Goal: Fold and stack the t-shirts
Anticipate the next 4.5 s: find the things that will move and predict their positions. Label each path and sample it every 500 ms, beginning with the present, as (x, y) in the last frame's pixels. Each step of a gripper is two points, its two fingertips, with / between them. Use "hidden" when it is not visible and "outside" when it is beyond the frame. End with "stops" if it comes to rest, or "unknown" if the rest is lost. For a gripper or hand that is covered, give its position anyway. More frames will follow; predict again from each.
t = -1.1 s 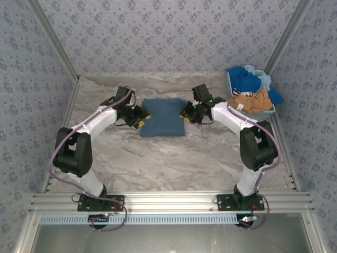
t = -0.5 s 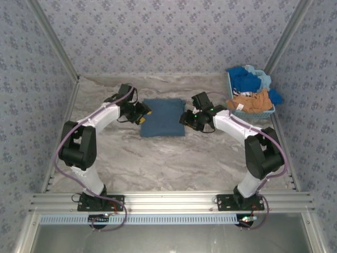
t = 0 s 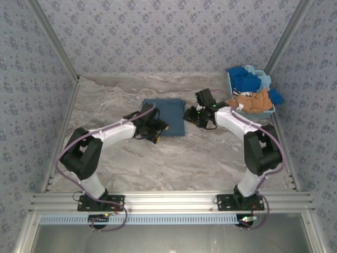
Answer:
folded slate-blue t-shirt: (163, 118) (143, 109) (123, 100) (107, 93) stops
robot's left gripper: (159, 138)/(165, 129) (165, 132)/(167, 127) (137, 116)/(137, 115) (103, 107)/(104, 105) (105, 107)/(112, 92) (94, 109)/(108, 96) (89, 135)/(106, 129) (93, 125)/(111, 122) stops
robot's right gripper: (185, 119)/(192, 123) (194, 121)/(201, 125) (200, 125)/(206, 130) (200, 126)/(207, 130) (203, 122)/(219, 131) (233, 125)/(252, 133) (227, 131)/(246, 134) (228, 121)/(247, 124) (229, 117)/(247, 120) (228, 118)/(246, 120)

